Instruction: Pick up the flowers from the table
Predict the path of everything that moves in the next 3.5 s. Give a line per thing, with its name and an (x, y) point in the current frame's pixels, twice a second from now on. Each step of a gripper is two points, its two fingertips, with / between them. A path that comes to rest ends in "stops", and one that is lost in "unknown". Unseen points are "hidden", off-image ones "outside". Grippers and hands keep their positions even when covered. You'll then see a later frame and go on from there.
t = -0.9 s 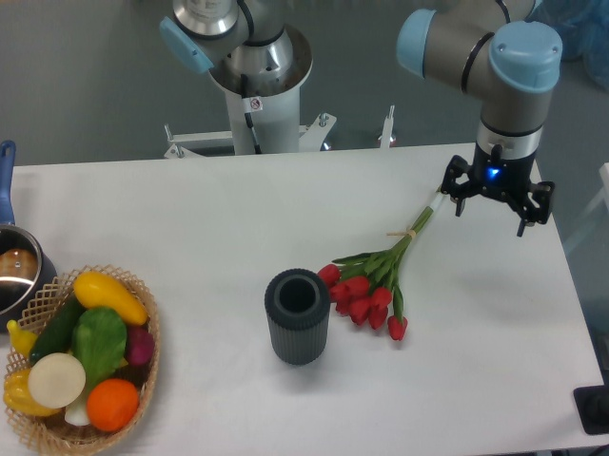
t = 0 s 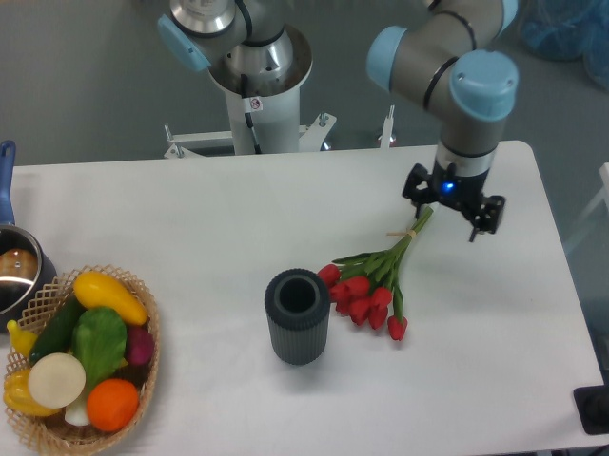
bouquet of red tulips: (382, 274) (382, 274) (382, 274) (382, 274) (382, 274) (383, 274) (394, 266) (431, 239)
gripper: (468, 236)/(419, 215) (439, 245)/(394, 222) (406, 269)/(363, 244) (400, 277)/(358, 251) (400, 277)/(358, 251) (395, 282)/(369, 267) (393, 266)/(389, 264) (431, 241)/(428, 240)

